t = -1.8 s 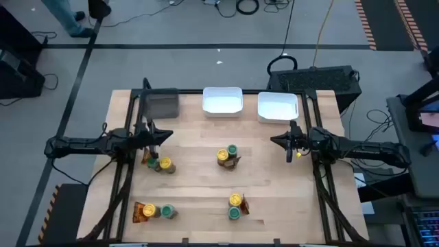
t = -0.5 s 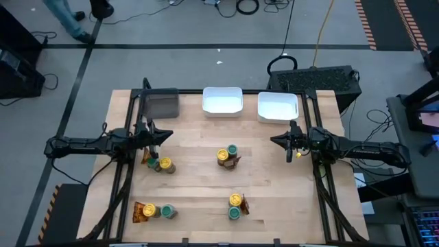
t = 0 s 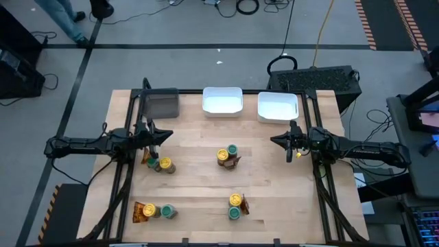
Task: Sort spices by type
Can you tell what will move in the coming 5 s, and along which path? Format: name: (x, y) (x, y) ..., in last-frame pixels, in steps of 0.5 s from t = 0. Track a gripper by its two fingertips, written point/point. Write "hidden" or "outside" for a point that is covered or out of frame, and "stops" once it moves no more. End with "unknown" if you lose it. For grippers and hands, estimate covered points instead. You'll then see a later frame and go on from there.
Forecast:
robot's left gripper: (174, 133)/(174, 133) (174, 133)/(174, 133) (174, 133)/(174, 133) (173, 132)/(173, 132) (169, 130)/(169, 130) (171, 129)/(171, 129) (170, 126)/(171, 127) (173, 130)/(173, 132) (179, 128)/(180, 140) (182, 130)/(183, 142) (183, 131)/(184, 142)
robot's right gripper: (270, 139)/(270, 139) (271, 137)/(271, 137) (270, 135)/(270, 135) (279, 118)/(279, 118) (280, 116)/(280, 116) (254, 120)/(254, 119) (233, 134)/(233, 129) (223, 149)/(221, 141) (227, 154)/(226, 143) stops

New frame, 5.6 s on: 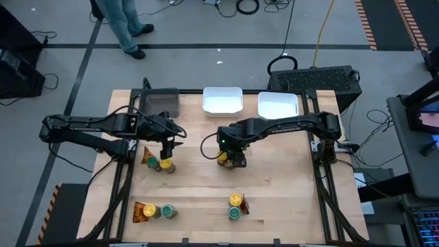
robot's right gripper: (232, 157)/(232, 146) (232, 155)/(232, 145) (233, 152)/(233, 143) (254, 123)/(257, 114) (272, 101)/(276, 94) (280, 100)/(287, 96) (282, 99)/(290, 97) (285, 96)/(293, 95) (283, 97)/(293, 95) (280, 94)/(292, 92) (259, 88)/(268, 83)

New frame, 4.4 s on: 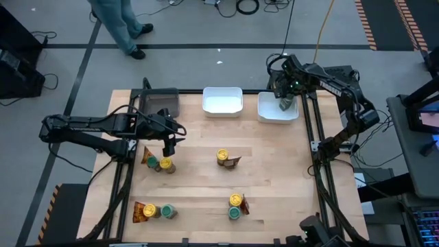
robot's left gripper: (184, 127)/(185, 139) (184, 127)/(185, 139) (184, 129)/(185, 140) (185, 134)/(185, 146) (180, 141)/(180, 152) (167, 158)/(167, 169) (162, 157)/(163, 168) (159, 149)/(161, 161) (159, 148)/(161, 160) (160, 146)/(162, 158) (161, 145)/(164, 157)
robot's right gripper: (282, 95)/(293, 93) (264, 85)/(275, 81) (240, 117)/(246, 108) (216, 147)/(217, 134) (202, 183)/(200, 168) (194, 193)/(191, 177) (163, 210)/(161, 193) (161, 214)/(160, 198) (163, 216)/(161, 201) (164, 217)/(162, 202) (166, 218)/(163, 203)

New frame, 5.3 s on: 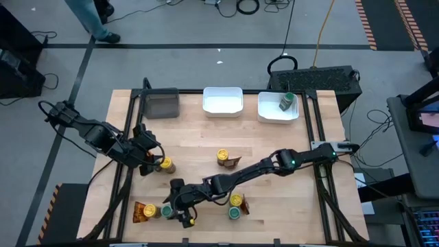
green-lidded spice jar: (169, 212) (169, 212) (169, 212) (169, 211) (170, 203) (182, 188) (202, 170) (229, 144) (257, 119) (270, 106) (279, 96)
robot's left gripper: (161, 145)/(164, 157) (161, 144)/(164, 156) (161, 144)/(164, 156) (161, 144)/(164, 156) (161, 145)/(164, 156) (161, 144)/(164, 156) (163, 144)/(167, 156) (167, 136)/(172, 147) (180, 125)/(184, 138) (192, 121)/(195, 133) (192, 107)/(196, 118)
robot's right gripper: (166, 218)/(163, 203) (166, 219)/(163, 204) (166, 218)/(163, 205) (165, 216)/(163, 206) (160, 207)/(159, 197) (178, 193)/(177, 183) (200, 176)/(198, 167) (234, 151)/(233, 141) (258, 117)/(262, 110) (271, 100)/(278, 96) (276, 92)/(284, 90)

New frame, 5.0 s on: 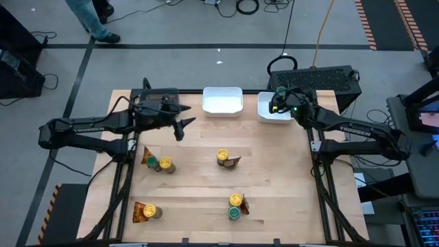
robot's right gripper: (276, 92)/(284, 90) (271, 94)/(278, 92) (272, 96)/(280, 94) (277, 93)/(284, 92) (275, 94)/(282, 94) (274, 94)/(281, 94) (274, 93)/(281, 92) (274, 95)/(283, 94) (271, 96)/(282, 95) (274, 90)/(285, 87) (257, 96)/(265, 90)

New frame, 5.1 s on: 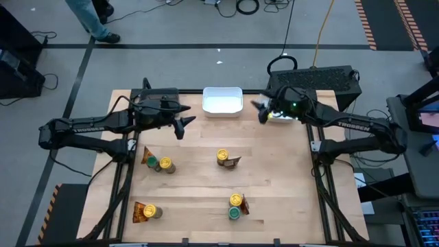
green-lidded spice jar: (154, 164) (154, 164) (154, 164) (154, 164) (154, 164) (154, 164) (155, 164) (157, 162) (166, 152) (174, 142) (181, 134)
robot's left gripper: (192, 108)/(196, 117) (194, 114)/(197, 124) (189, 131)/(190, 143) (159, 140)/(157, 152) (153, 152)/(150, 163) (155, 156)/(152, 166) (155, 155)/(152, 166) (156, 156)/(153, 167) (155, 157)/(153, 166) (159, 149)/(156, 158) (187, 121)/(185, 131)
robot's right gripper: (250, 102)/(257, 93) (233, 132)/(234, 118) (218, 158)/(216, 143) (209, 162)/(207, 147) (216, 165)/(214, 150) (224, 161)/(221, 146) (224, 160)/(221, 146) (224, 160)/(221, 146) (225, 161)/(222, 146) (227, 160)/(223, 145) (245, 148)/(246, 133)

